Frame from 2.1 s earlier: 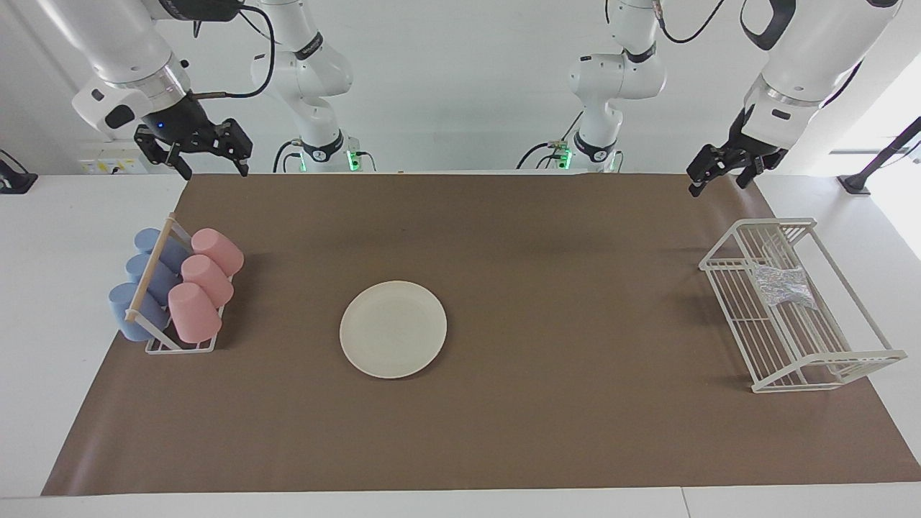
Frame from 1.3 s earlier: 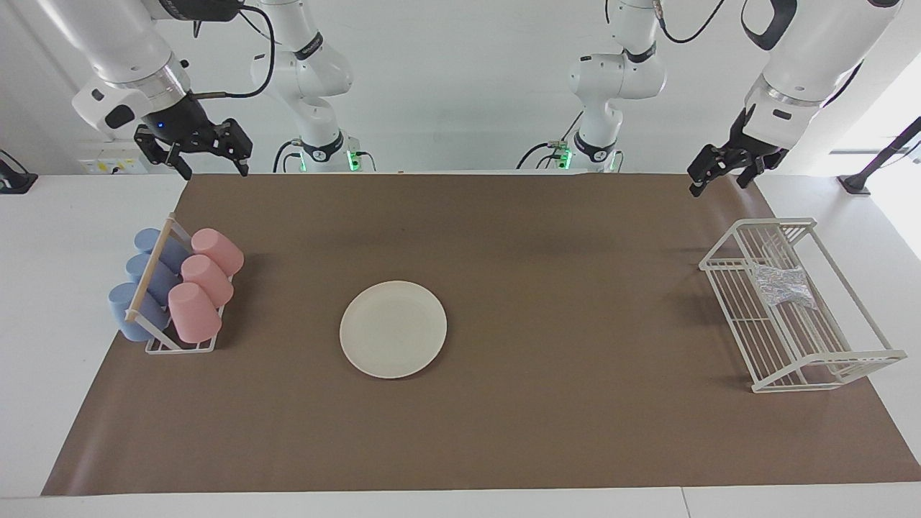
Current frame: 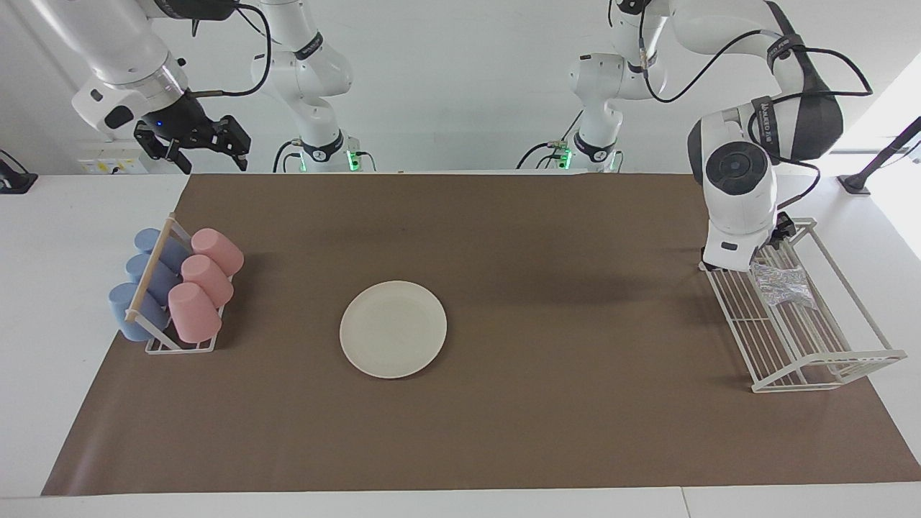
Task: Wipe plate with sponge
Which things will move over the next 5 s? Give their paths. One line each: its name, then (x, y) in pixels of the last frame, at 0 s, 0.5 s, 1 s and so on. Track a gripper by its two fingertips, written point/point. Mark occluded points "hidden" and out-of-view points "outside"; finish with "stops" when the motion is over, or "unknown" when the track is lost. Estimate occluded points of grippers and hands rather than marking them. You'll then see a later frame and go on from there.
silver mesh sponge: (783, 285) (783, 285) (783, 285) (785, 285) (788, 280) (781, 265) (741, 245) (694, 211) (630, 199) (551, 180) (509, 166)
robot's left gripper: (728, 267)/(775, 246) (735, 290)/(779, 267) (747, 292)/(786, 272) (766, 285)/(777, 279) (771, 282)/(773, 281) (775, 270)/(778, 268) (735, 232)/(737, 230) (707, 193)/(709, 193) (649, 184)/(649, 185) (564, 162)/(564, 163) (506, 152)/(506, 153)
robot's right gripper: (191, 170)/(243, 168) (192, 170)/(244, 168) (190, 171)/(243, 168) (190, 171)/(243, 168) (186, 171)/(239, 169) (188, 169)/(239, 171) (221, 166)/(265, 182) (277, 166)/(302, 195) (322, 148)/(332, 184) (342, 144)/(350, 180) (417, 133)/(424, 165)

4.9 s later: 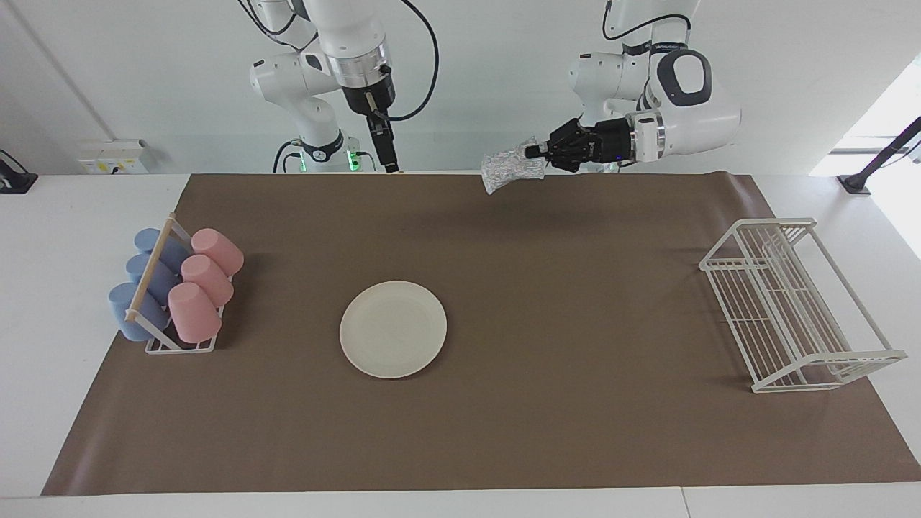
silver mesh sponge: (512, 167) (491, 162) (492, 160) (494, 159) (495, 157) (480, 176) (449, 248) (418, 296) (384, 318) (389, 320) (420, 312)
robot's left gripper: (514, 152)/(514, 154) (503, 149)/(503, 151) (506, 148)/(506, 149) (508, 148)/(508, 150) (507, 145)/(508, 149) (515, 134)/(516, 164) (532, 149)/(538, 178) (559, 179)/(578, 196) (601, 195)/(629, 203) (646, 214)/(681, 216) (672, 223)/(708, 222)
robot's right gripper: (404, 135)/(411, 168) (466, 128)/(471, 158) (480, 137)/(487, 165) (487, 149)/(493, 169) (495, 159)/(495, 162) (489, 165)/(490, 168) (447, 258)/(447, 261) (408, 304)/(410, 308) (386, 322)/(387, 325) (382, 323)/(384, 326) (419, 316)/(420, 319)

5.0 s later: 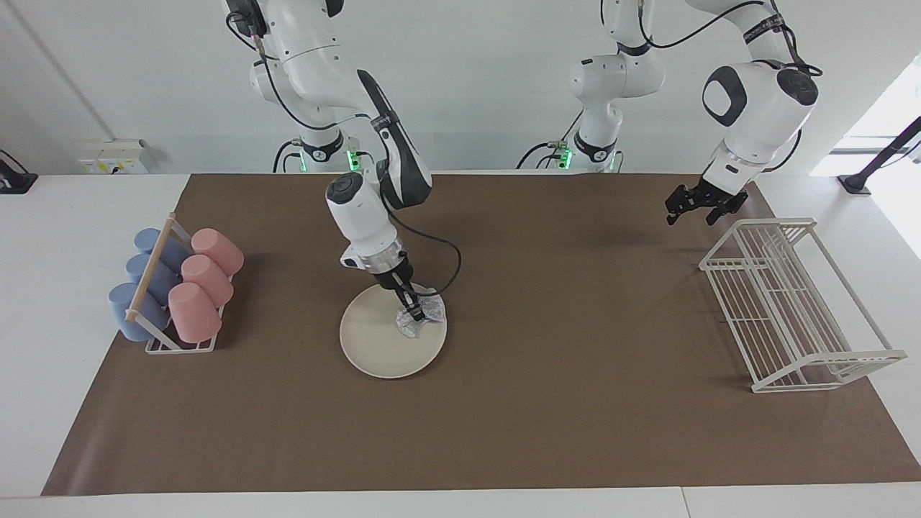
silver mesh sponge: (420, 312) (379, 328) (394, 324) (417, 301) (411, 236) (409, 184) (428, 167) (469, 157) stops
robot's left gripper: (672, 223)/(708, 222) (671, 223)/(708, 223) (671, 223)/(708, 223) (670, 223)/(706, 223) (637, 221)/(663, 224) (597, 207)/(609, 217) (580, 176)/(583, 193) (534, 160)/(539, 178) (495, 158)/(504, 175) (488, 160)/(493, 167) (486, 162)/(486, 162)
robot's right gripper: (419, 316)/(420, 319) (373, 334)/(374, 336) (409, 321)/(410, 324) (417, 307)/(418, 309) (410, 236)/(411, 239) (412, 179)/(414, 182) (440, 163)/(441, 166) (468, 161)/(470, 165) stops

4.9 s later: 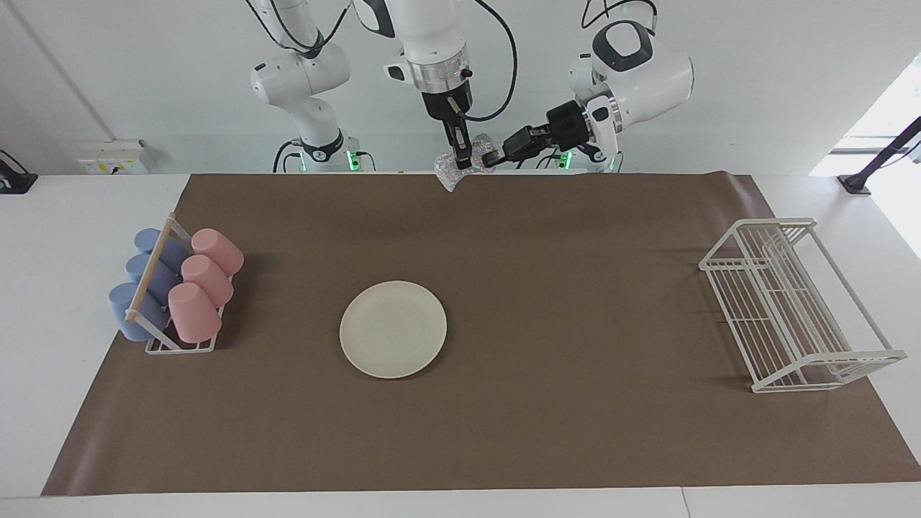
silver mesh sponge: (466, 161) (462, 163) (496, 177) (530, 190) (565, 201) (621, 189) (701, 190) (759, 201) (824, 238) (816, 271) (797, 281)
robot's left gripper: (486, 162)/(486, 162) (486, 161)/(486, 162) (495, 165)/(495, 166) (547, 199)/(548, 199) (588, 198)/(589, 198) (630, 189)/(630, 189) (710, 186)/(712, 186) (796, 176)/(798, 176) (833, 236)/(835, 236) (801, 272)/(803, 272) (788, 278)/(789, 277)
robot's right gripper: (465, 165)/(466, 168) (450, 164)/(456, 178) (351, 160)/(378, 187) (299, 159)/(340, 177) (234, 173)/(286, 176) (219, 176)/(274, 174) (198, 186)/(252, 183) (197, 193)/(250, 190) stops

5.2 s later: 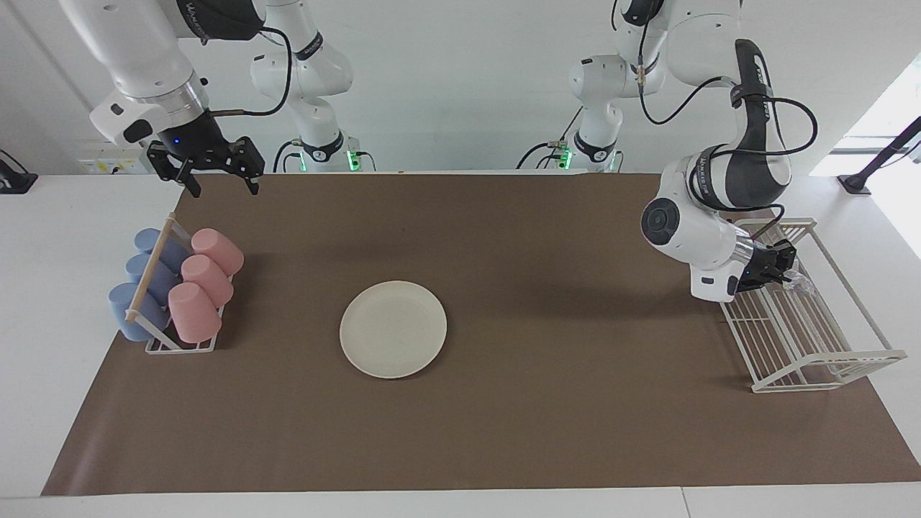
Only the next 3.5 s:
robot's left gripper: (786, 278)/(788, 277) (767, 287)/(790, 272) (749, 292)/(791, 263) (738, 279)/(778, 247) (736, 216)/(779, 193) (694, 188)/(733, 175) (705, 198)/(743, 186) (700, 198)/(740, 188)

